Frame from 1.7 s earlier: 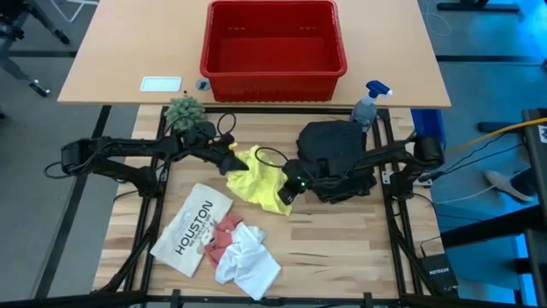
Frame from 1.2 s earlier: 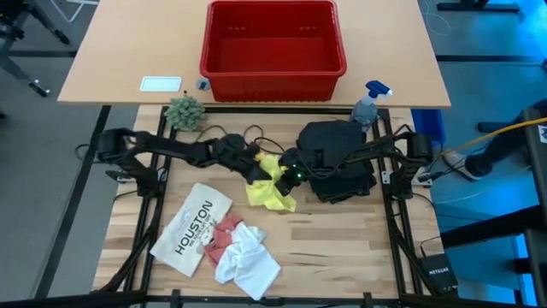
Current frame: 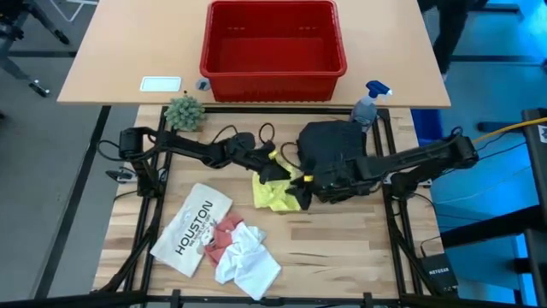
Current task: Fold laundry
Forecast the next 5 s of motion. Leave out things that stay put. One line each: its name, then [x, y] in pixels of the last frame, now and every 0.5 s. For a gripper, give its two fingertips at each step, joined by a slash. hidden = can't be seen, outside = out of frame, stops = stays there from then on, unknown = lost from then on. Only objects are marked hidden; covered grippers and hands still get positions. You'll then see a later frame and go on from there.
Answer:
robot's left gripper: [290, 175]/[290, 179] [280, 166]/[280, 171] [254, 185]/[255, 187] [276, 199]/[276, 199] [280, 198]/[280, 198] [259, 190]/[259, 190] [253, 194]/[253, 194] [267, 183]/[267, 183] [274, 176]/[274, 176] [268, 174]/[268, 174] [265, 181]/[265, 181]
robot's right gripper: [286, 192]/[291, 185] [285, 175]/[290, 169] [276, 170]/[276, 170] [279, 165]/[279, 165] [281, 166]/[281, 166] [278, 174]/[278, 173] [280, 194]/[280, 194] [287, 180]/[287, 180] [282, 196]/[282, 196] [286, 195]/[286, 194] [287, 196]/[299, 188]

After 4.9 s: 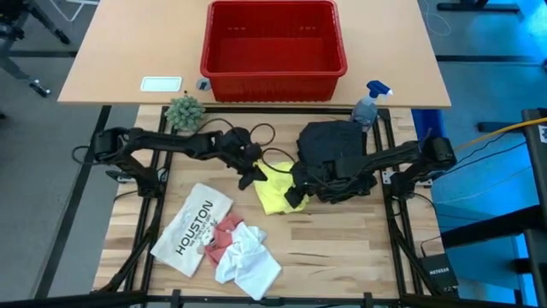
yellow cloth: [280, 187] [274, 188] [268, 189] [262, 190] [270, 176] [279, 162] [302, 150] [328, 146] stops
robot's left gripper: [267, 180]/[267, 180] [255, 184]/[255, 184] [241, 181]/[241, 181] [233, 180]/[233, 180] stops
robot's right gripper: [286, 196]/[295, 190] [284, 188]/[298, 185] [275, 188]/[288, 187] [267, 193]/[276, 190] [261, 188]/[263, 187] [266, 174]/[268, 174] [310, 144]/[312, 143] [336, 155]/[338, 155] [336, 148]/[349, 150] [337, 135]/[338, 135] [332, 142]/[332, 142]

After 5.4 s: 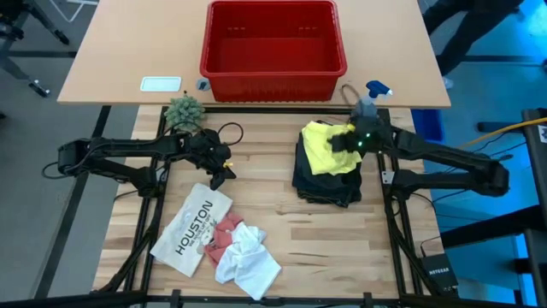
pink cloth: [223, 240] [223, 240] [223, 240] [223, 240] [225, 235] [229, 225] [233, 214] [239, 177] [247, 121] [236, 165] [232, 196]
white cloth: [248, 260] [248, 260] [248, 260] [248, 260] [248, 258] [250, 254] [251, 250] [256, 221] [263, 175] stops
robot's left gripper: [236, 178]/[236, 178] [235, 179]/[235, 179] [215, 201]/[215, 201] [216, 214]/[216, 214] [215, 226]/[217, 230] [220, 228]/[223, 233] [233, 204]/[233, 204] [238, 140]/[238, 140] [233, 106]/[233, 106] [222, 154]/[222, 154] [221, 165]/[221, 165]
robot's right gripper: [328, 139]/[328, 139] [329, 148]/[329, 148] [307, 164]/[310, 159] [283, 222]/[285, 215] [273, 210]/[276, 203] [273, 208]/[277, 201] [273, 207]/[277, 201] [273, 206]/[277, 199] [272, 202]/[276, 195] [261, 189]/[265, 183] [245, 169]/[247, 160]

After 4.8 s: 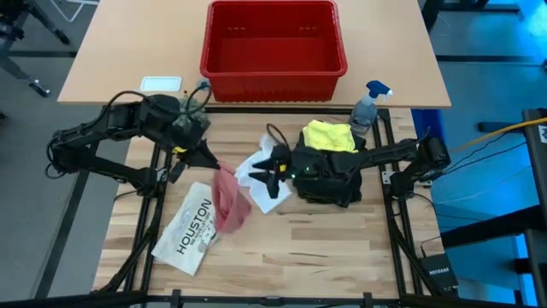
pink cloth: [229, 199] [237, 192] [246, 184] [251, 177] [247, 170] [258, 157] [280, 117] [269, 139] [278, 130] [271, 138] [273, 135]
robot's left gripper: [220, 167]/[220, 167] [223, 161]/[223, 161] [236, 165]/[236, 165] [242, 163]/[242, 163] [234, 155]/[234, 155] [222, 145]/[222, 150] [230, 150]/[229, 155] [252, 156]/[251, 163] [253, 152]/[252, 163] [261, 162]/[258, 172] [267, 166]/[267, 166]
robot's right gripper: [251, 174]/[254, 167] [245, 166]/[247, 156] [245, 166]/[247, 156] [246, 164]/[246, 163] [252, 148]/[252, 148] [256, 137]/[256, 137] [283, 87]/[283, 87] [276, 105]/[276, 105] [277, 105]/[277, 105] [279, 103]/[279, 103] [280, 102]/[280, 102]

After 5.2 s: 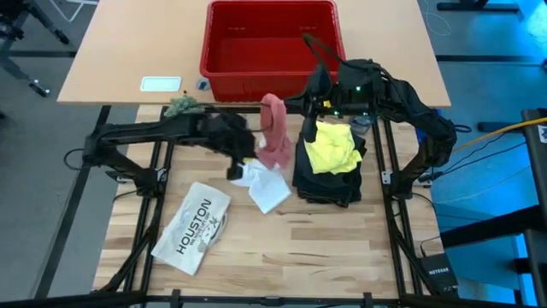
pink cloth: [274, 133] [240, 121] [237, 125] [244, 139] [245, 116] [249, 134] [246, 112] [243, 120] [240, 128] [237, 146] [235, 159]
robot's left gripper: [258, 157]/[258, 157] [198, 101]/[198, 101] [193, 109]/[193, 109] [200, 117]/[200, 117] [197, 106]/[197, 106] [191, 134]/[191, 134] [199, 108]/[199, 108] [203, 107]/[203, 107] [199, 121]/[199, 121] [182, 133]/[182, 133] [177, 140]/[177, 140]
robot's right gripper: [281, 102]/[281, 102] [292, 115]/[292, 115] [289, 104]/[289, 104] [287, 117]/[287, 117] [287, 109]/[287, 109] [311, 112]/[311, 112] [291, 109]/[291, 109] [291, 100]/[291, 100] [280, 124]/[280, 124] [285, 129]/[285, 129] [283, 137]/[283, 137]

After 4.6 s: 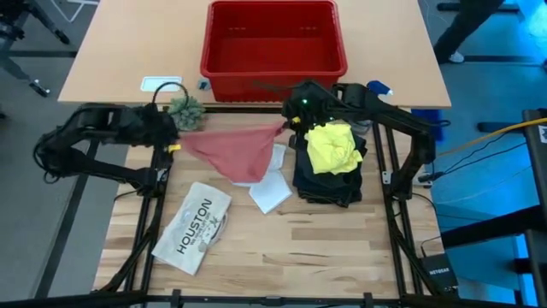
pink cloth: [236, 151] [234, 161] [239, 171] [246, 174] [248, 171] [250, 175] [251, 180] [253, 185] stops
robot's left gripper: [179, 136]/[179, 136] [176, 141]/[176, 141] [200, 173]/[200, 173] [200, 158]/[200, 158] [216, 158]/[216, 158] [214, 180]/[214, 180] [209, 191]/[209, 191] [213, 190]/[213, 190] stops
robot's right gripper: [284, 128]/[284, 128] [281, 138]/[281, 138] [279, 159]/[279, 159] [275, 141]/[275, 141] [279, 145]/[279, 145] [283, 163]/[283, 163] [284, 173]/[284, 173] [279, 171]/[278, 165] [250, 165]/[250, 164] [249, 170]/[249, 170] [249, 184]/[249, 184]

